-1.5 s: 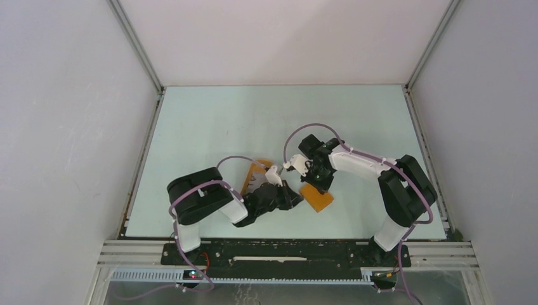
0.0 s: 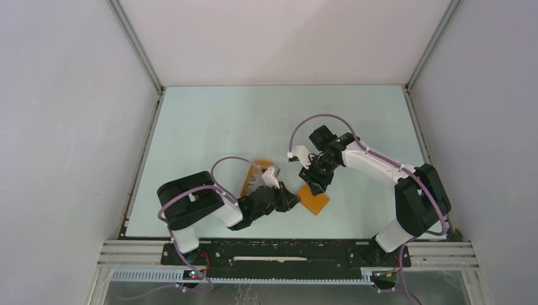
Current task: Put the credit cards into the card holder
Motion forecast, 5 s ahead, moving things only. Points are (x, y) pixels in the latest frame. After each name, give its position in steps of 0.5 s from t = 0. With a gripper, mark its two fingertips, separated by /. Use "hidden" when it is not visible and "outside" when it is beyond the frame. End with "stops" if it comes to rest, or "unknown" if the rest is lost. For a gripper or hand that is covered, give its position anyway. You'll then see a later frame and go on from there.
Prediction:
robot's right gripper: (314, 194)/(317, 186) (312, 197)/(316, 188) (313, 195)/(314, 192) (314, 194)/(314, 194) (313, 194)/(313, 194) (313, 196)/(313, 196) (309, 202)/(311, 198) (315, 188)/(315, 188) (317, 192)/(317, 192) stops

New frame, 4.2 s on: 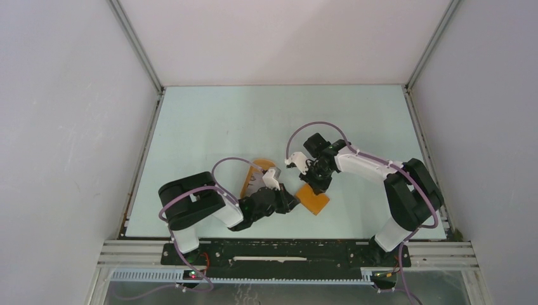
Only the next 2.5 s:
robot's left gripper: (299, 200)/(299, 200) (299, 200)/(299, 200) (299, 200)/(299, 200) (298, 194)/(300, 195) (263, 162)/(284, 170) (240, 156)/(262, 165)
robot's right gripper: (316, 194)/(316, 194) (315, 194)/(315, 194) (314, 195)/(314, 195) (314, 190)/(317, 181) (339, 157)/(356, 140) (346, 139)/(368, 126)

